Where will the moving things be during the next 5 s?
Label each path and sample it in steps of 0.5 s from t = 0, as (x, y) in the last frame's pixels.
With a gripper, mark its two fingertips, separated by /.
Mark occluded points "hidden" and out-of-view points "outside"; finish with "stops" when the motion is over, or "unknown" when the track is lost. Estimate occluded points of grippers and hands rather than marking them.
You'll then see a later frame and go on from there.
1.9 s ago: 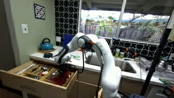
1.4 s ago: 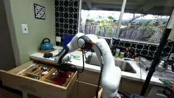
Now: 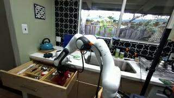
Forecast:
gripper: (64, 76)/(63, 76) (62, 75)/(62, 75) (63, 73)/(62, 74) (65, 75)/(61, 76) (64, 76)/(63, 77) (65, 76)/(63, 77) (64, 77)/(64, 77) (63, 75)/(62, 75) (64, 74)/(63, 74) (65, 75)/(62, 77) (64, 75)/(61, 78)

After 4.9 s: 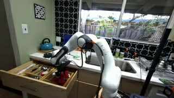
metal spoon: (62, 78) (62, 78) (62, 78) (61, 78) (61, 76) (61, 72) (61, 71) (63, 64) (64, 57) (64, 56) (64, 57)
gripper: (65, 74)/(61, 78) (63, 77)/(61, 79) (62, 77)/(60, 79) (61, 78)/(61, 79) (60, 77)/(60, 77) (61, 72)/(60, 72) (61, 72)/(60, 72) (60, 63)/(59, 63) (62, 55)/(62, 55) (64, 55)/(63, 55) (63, 57)/(63, 57)

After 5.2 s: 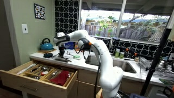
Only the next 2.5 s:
gripper: (63, 58)/(63, 58) (62, 58)/(62, 58) (62, 58)/(61, 59) (61, 56)/(60, 57) (60, 56)/(60, 57) (59, 50)/(56, 51)

